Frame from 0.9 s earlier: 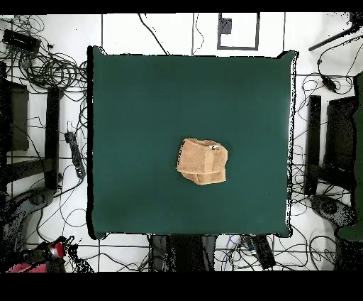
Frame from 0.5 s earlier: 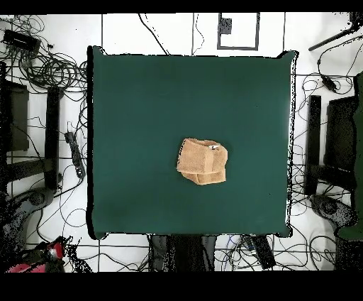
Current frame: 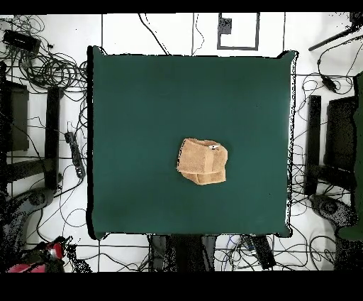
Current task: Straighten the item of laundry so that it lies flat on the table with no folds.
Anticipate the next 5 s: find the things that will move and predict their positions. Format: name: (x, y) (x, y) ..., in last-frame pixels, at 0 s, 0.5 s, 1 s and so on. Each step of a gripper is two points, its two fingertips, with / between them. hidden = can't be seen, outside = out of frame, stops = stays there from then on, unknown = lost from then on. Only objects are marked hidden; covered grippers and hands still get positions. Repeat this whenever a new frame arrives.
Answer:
gripper: (53, 243)/(66, 239) (57, 244)/(70, 240) (66, 240)/(78, 236) (73, 233)/(85, 230) (77, 231)/(88, 228) (74, 233)/(85, 231) (76, 230)/(88, 228) (90, 225)/(101, 224) (100, 223)/(111, 223) (103, 222)/(114, 222) (103, 220)/(115, 220)

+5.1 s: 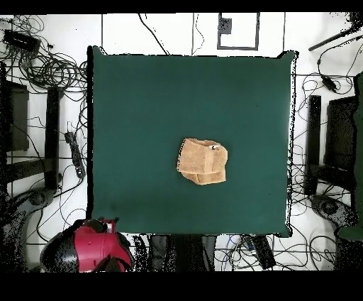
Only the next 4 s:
gripper: (104, 219)/(115, 220) (109, 216)/(120, 217) (110, 216)/(121, 217) (116, 212)/(127, 214) (121, 211)/(132, 212) (125, 210)/(136, 211) (129, 215)/(140, 215) (134, 215)/(145, 216) (135, 212)/(146, 212)

